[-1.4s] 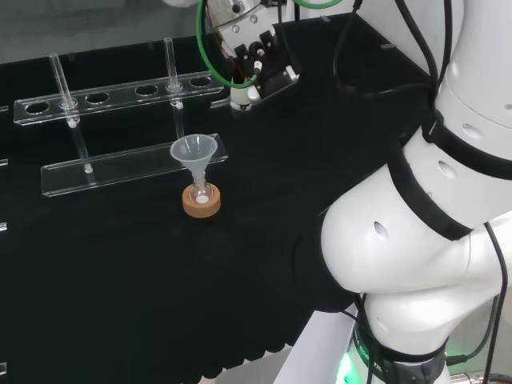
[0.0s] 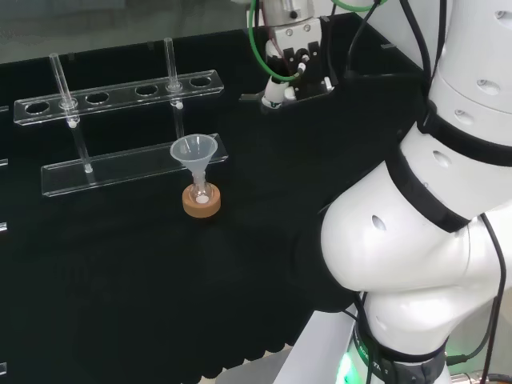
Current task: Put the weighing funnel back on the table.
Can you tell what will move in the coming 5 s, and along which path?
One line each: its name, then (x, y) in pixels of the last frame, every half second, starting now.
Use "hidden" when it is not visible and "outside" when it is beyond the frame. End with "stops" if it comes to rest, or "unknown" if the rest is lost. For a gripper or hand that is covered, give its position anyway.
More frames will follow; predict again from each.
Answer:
clear glass weighing funnel: (265, 101) (273, 102) (268, 110) (267, 116) (266, 122) (265, 126) (266, 129) (265, 133) (266, 132) stops
robot's hand: (279, 100) (285, 103) (279, 109) (278, 115) (276, 122) (275, 126) (275, 129) stops

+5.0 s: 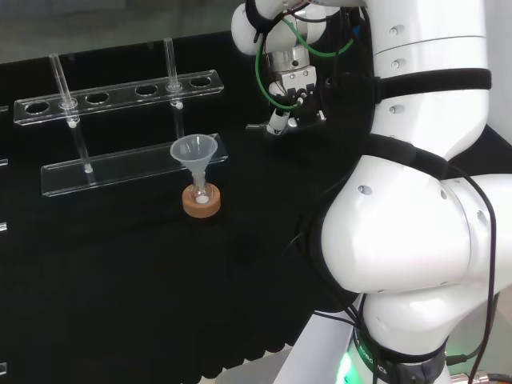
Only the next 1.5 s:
robot's hand: (277, 130) (277, 131) (274, 125) (269, 114)

